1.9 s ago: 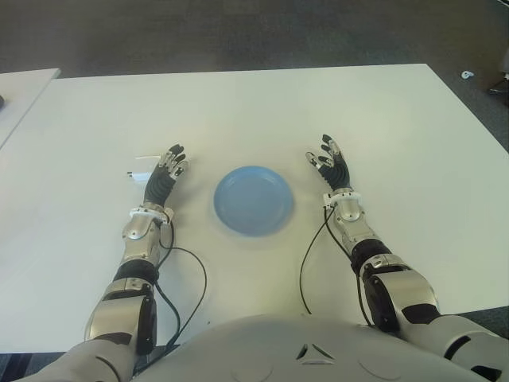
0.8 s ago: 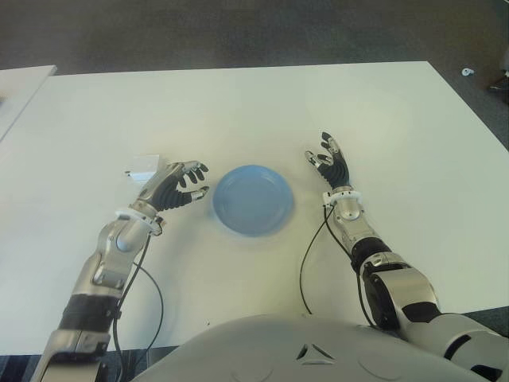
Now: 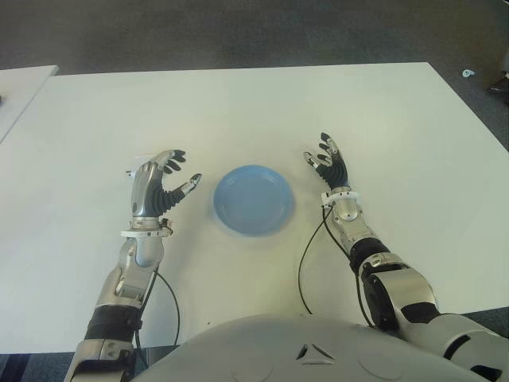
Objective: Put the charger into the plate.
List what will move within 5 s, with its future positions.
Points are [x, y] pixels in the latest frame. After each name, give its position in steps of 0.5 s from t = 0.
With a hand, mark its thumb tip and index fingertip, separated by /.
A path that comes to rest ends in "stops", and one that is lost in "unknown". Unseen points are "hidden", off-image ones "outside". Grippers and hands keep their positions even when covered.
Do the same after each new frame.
left robot hand: [200, 174]/[185, 160] [190, 182]/[163, 136] [175, 173]/[147, 133] [162, 166]/[132, 130] [152, 159]/[118, 127] [155, 159]/[124, 132] [163, 159]/[133, 132] [170, 156]/[143, 127] [172, 158]/[145, 127] [173, 159]/[146, 129] [175, 163]/[150, 135]

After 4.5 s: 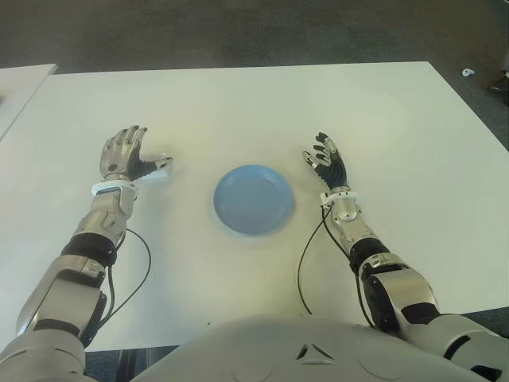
white charger: [154, 166] [155, 166] [155, 165] [156, 165] [156, 165] [156, 165] [156, 165] [157, 165] [159, 166] [164, 168] [165, 168]
left robot hand: [173, 159]/[146, 129] [175, 163]/[150, 135] [178, 167]/[153, 141] [181, 171]/[157, 146] [184, 172]/[160, 148] [186, 170]/[162, 147] [184, 169]/[161, 145] [185, 170]/[160, 150] [188, 171]/[163, 156] [193, 174]/[169, 157] [194, 174]/[172, 157]
right robot hand: [304, 152]/[320, 133] [301, 154]/[317, 133] [298, 155]/[313, 134] [295, 157]/[310, 135] stops

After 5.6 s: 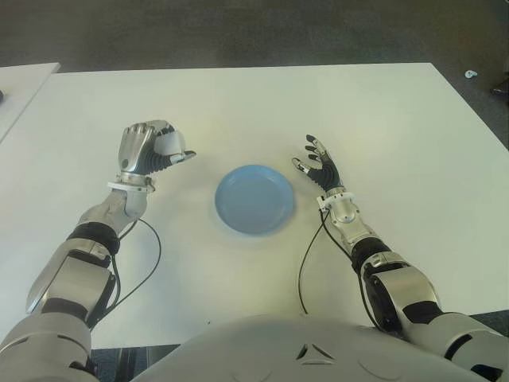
white charger: [169, 145] [189, 135] [216, 147] [235, 155] [253, 174] [255, 180] [252, 193] [248, 205] stops
left robot hand: [196, 154]/[174, 131] [216, 147]/[196, 120] [242, 160]/[226, 131] [259, 171]/[246, 141] [276, 190]/[262, 160] [278, 195]/[264, 167] [276, 203]/[270, 163] [275, 198]/[273, 152] [266, 189]/[259, 143] [247, 167]/[232, 118] [200, 141]/[179, 108]

